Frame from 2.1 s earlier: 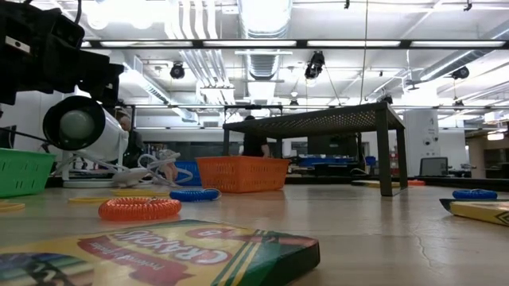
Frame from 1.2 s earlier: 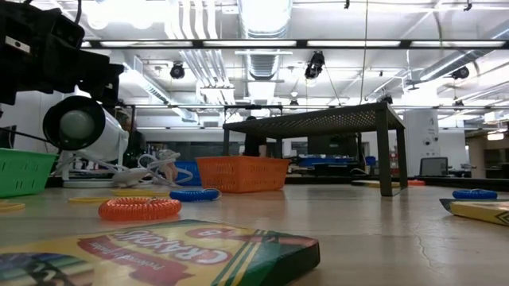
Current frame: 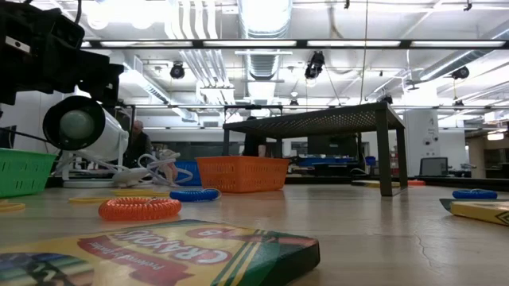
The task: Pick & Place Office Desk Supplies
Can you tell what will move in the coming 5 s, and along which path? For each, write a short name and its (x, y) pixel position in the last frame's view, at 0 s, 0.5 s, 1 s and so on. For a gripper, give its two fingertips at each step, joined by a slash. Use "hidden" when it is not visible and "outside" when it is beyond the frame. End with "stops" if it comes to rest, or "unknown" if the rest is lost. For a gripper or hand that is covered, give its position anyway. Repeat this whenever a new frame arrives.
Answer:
yellow rubber band: (334, 14) (298, 56) (266, 90) (249, 123) (240, 138) (242, 153) (243, 158) (244, 160) hidden hidden hidden
robot's right gripper: outside (293, 8)/(293, 8) (264, 42)/(264, 42) (243, 84)/(243, 84) (244, 117)/(244, 117) (243, 144)/(243, 144) (241, 144)/(241, 144) (240, 144)/(240, 143) (239, 144)/(240, 143) (237, 122)/(237, 121) (243, 60)/(241, 61)

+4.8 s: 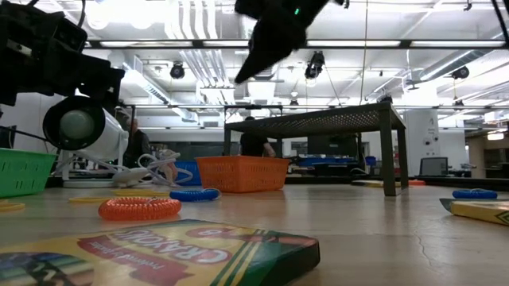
robot's left gripper: (123, 75)/(109, 67) (123, 76)/(109, 68) (123, 76)/(109, 69) (123, 77)/(109, 69) (123, 77)/(109, 69) (123, 77)/(109, 69) (123, 77)/(109, 70) (135, 87)/(126, 80) (149, 90)/(144, 83) (171, 115)/(169, 109) (156, 133)/(150, 131)
robot's right gripper: (237, 81)/(236, 82) (261, 23)/(258, 26) (309, 10)/(306, 16) (346, 27)/(346, 30) (355, 34)/(355, 37) stops

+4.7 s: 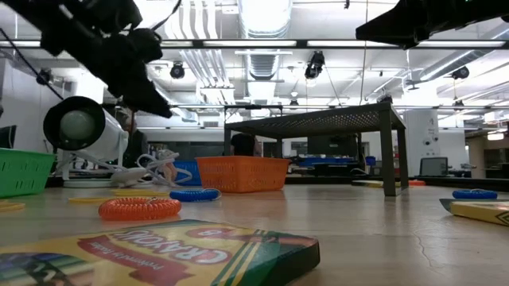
yellow rubber band: (138, 193) (138, 193) (138, 193) (138, 193) (138, 193) (138, 193) (138, 193) (139, 193) (145, 189) (167, 167) (189, 130)
robot's left gripper: (171, 116)/(167, 110) (154, 150)/(148, 149) (142, 185)/(134, 188) (137, 188)/(128, 191) (133, 191)/(123, 195) (142, 170)/(131, 171) (129, 193)/(115, 197) (133, 192)/(125, 196) (137, 191)/(136, 191) (165, 149)/(165, 149) (201, 100)/(201, 100)

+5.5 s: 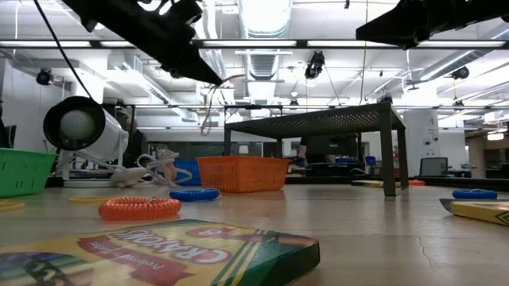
yellow rubber band: (216, 101) (229, 127) (242, 153) hidden hidden hidden hidden hidden hidden hidden hidden
robot's left gripper: (221, 81)/(221, 81) (238, 106)/(238, 106) (240, 143)/(240, 143) (235, 155)/(235, 155) (235, 155)/(236, 157) (235, 154)/(237, 158) (218, 126)/(218, 129) (154, 113)/(146, 112) (134, 167)/(125, 169) (141, 174)/(131, 175) (145, 173)/(134, 172)

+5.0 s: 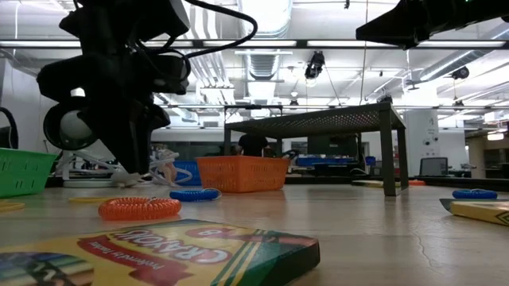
yellow rubber band: (103, 199) (104, 199) (106, 197) (106, 198) (119, 188) (152, 163) (189, 138) (230, 116) (244, 114) (237, 137) (236, 152)
robot's left gripper: (145, 173)/(134, 172) (138, 186)/(127, 186) (136, 201)/(128, 202) (137, 202)/(134, 202) (140, 192)/(139, 192) (170, 135)/(170, 135) (210, 101)/(210, 101) (235, 75)/(235, 75) (240, 74)/(240, 74) (242, 108)/(242, 108) (232, 137)/(232, 137)

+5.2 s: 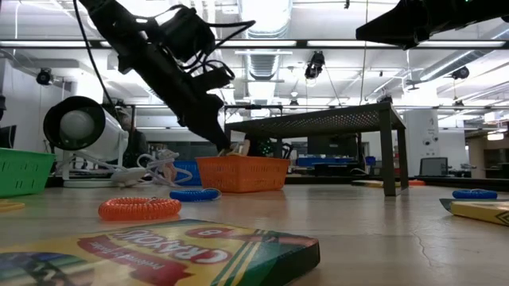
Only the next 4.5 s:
robot's left gripper: (228, 146)/(228, 146) (227, 148)/(229, 149) (228, 143)/(231, 145) (207, 100)/(209, 100) (148, 114)/(143, 111) (101, 117)/(87, 111) (26, 139)/outside outside outside outside

